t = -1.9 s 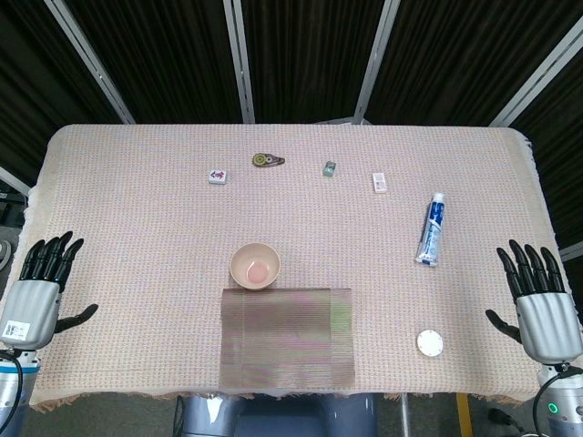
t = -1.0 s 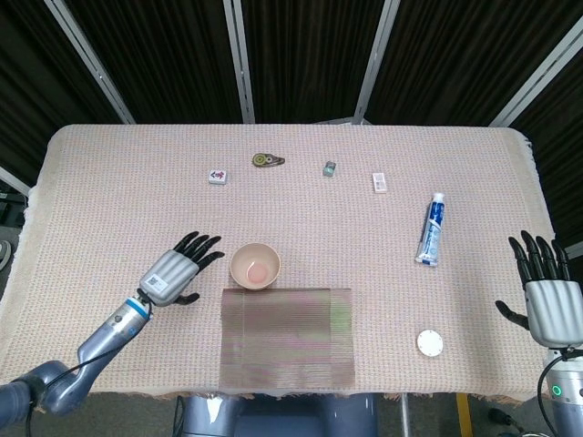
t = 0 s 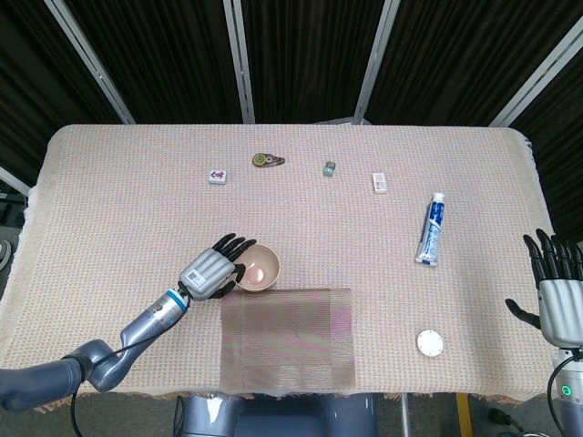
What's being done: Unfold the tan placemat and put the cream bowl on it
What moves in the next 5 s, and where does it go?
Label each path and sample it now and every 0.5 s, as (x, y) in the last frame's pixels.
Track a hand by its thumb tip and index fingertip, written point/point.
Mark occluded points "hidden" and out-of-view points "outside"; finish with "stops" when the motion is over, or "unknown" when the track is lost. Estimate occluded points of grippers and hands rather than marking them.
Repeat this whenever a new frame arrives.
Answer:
cream bowl: (255, 268) (182, 233) (113, 217) (99, 236) stops
left robot hand: (234, 283)/(238, 280) (164, 252)/(167, 248) (98, 238)/(100, 232) (93, 261)/(91, 217) (133, 286)/(142, 239) (191, 352)/(209, 330) (210, 383)/(229, 368) (212, 390)/(231, 378) (218, 387)/(234, 379) (223, 384)/(237, 378) (227, 380)/(237, 376)
right robot hand: (507, 300)/(525, 236) (501, 305)/(517, 240) (496, 309)/(511, 243) (496, 310)/(509, 245) (493, 311)/(507, 246) (496, 311)/(510, 246) stops

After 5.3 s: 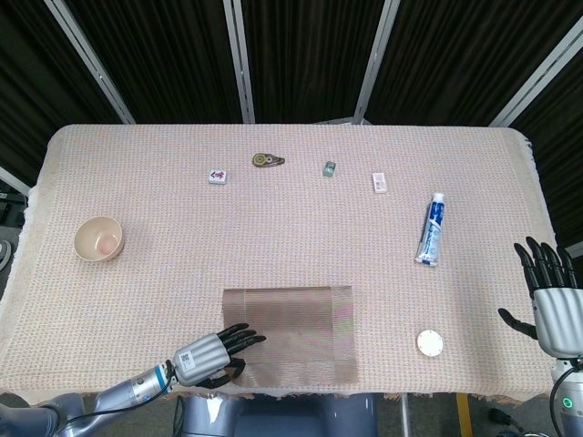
tan placemat: (290, 336) (291, 335) (289, 334) (288, 314) (275, 288) (267, 289) stops
left robot hand: (230, 378)/(235, 375) (242, 360)/(247, 357) (249, 321)/(252, 317) (233, 245)/(236, 239) (198, 222)/(192, 197) (169, 230)/(153, 172) (133, 246)/(117, 181) (97, 268)/(74, 200) (101, 271)/(79, 205) (103, 273)/(82, 206) (106, 275)/(87, 208)
right robot hand: (499, 310)/(515, 244) (499, 310)/(514, 244) (498, 311)/(512, 245) (499, 310)/(513, 244) (495, 310)/(506, 245) (478, 316)/(481, 252) (429, 335)/(413, 278) (368, 359)/(329, 316) (345, 362)/(304, 328) (340, 356)/(303, 324) (338, 351)/(306, 324)

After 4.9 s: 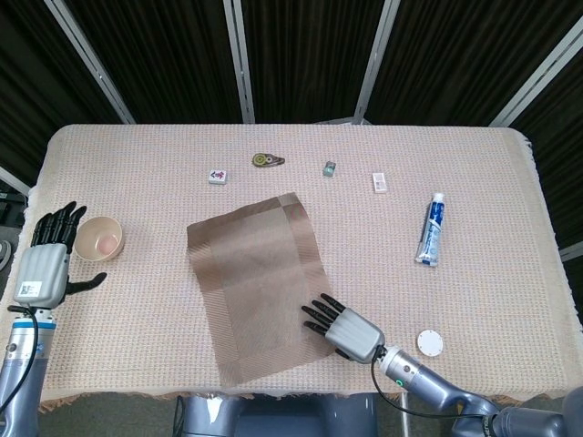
tan placemat: (267, 288) (267, 288) (268, 290) (288, 292) (314, 285) (325, 264) (329, 255) stops
left robot hand: (105, 274)/(86, 208) (108, 276)/(90, 209) (109, 277)/(92, 210) (112, 279)/(95, 212) (114, 279)/(99, 213) (112, 280)/(97, 215) (118, 285)/(108, 221) (142, 296)/(145, 233) (192, 300)/(213, 266) (212, 288)/(233, 264) (229, 284)/(249, 264)
right robot hand: (336, 351)/(304, 323) (340, 351)/(318, 330) (342, 353)/(328, 336) (373, 328)/(361, 314) (398, 273)/(390, 262) (391, 218)/(384, 208) (408, 215)/(398, 189) (452, 251)/(441, 192) (477, 302)/(493, 237) stops

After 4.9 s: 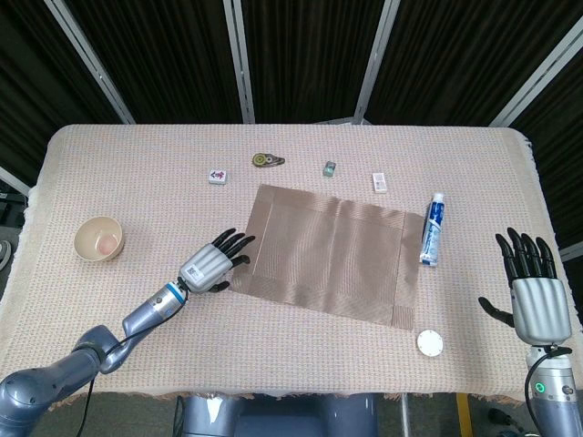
tan placemat: (329, 256) (331, 256) (332, 257) (334, 257) (328, 264) (312, 280) (290, 292) (274, 295) (268, 300) stops
left robot hand: (228, 284)/(249, 262) (234, 284)/(252, 269) (239, 285)/(246, 279) (243, 286)/(248, 282) (240, 300)/(246, 296) (229, 333)/(234, 330) (195, 341)/(200, 338) (173, 338)/(179, 334) (164, 347)/(176, 335) (139, 333)/(173, 285) (102, 279)/(115, 231)
right robot hand: (480, 300)/(496, 235) (481, 299)/(499, 234) (482, 299)/(500, 235) (482, 300)/(501, 235) (481, 301)/(500, 236) (476, 303)/(494, 239) (470, 308)/(484, 244) (465, 309)/(478, 246) stops

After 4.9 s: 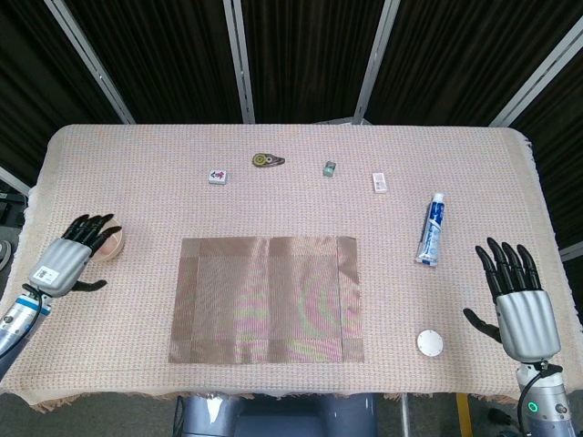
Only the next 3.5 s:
cream bowl: (99, 239) (99, 239) (99, 239) (109, 240) (169, 252) (241, 293) (263, 306) (264, 307)
left robot hand: (106, 282)/(120, 229) (89, 265)/(97, 240) (89, 263)/(93, 254) (94, 259)/(97, 253) (146, 269)/(149, 265) (216, 304)/(220, 302) (230, 325)/(261, 293) (197, 303)/(217, 249)
right robot hand: (465, 310)/(476, 247) (465, 310)/(475, 247) (466, 310)/(476, 247) (466, 310)/(476, 246) (468, 309)/(481, 245) (476, 306)/(493, 242) (479, 306)/(498, 241) (481, 307)/(501, 243)

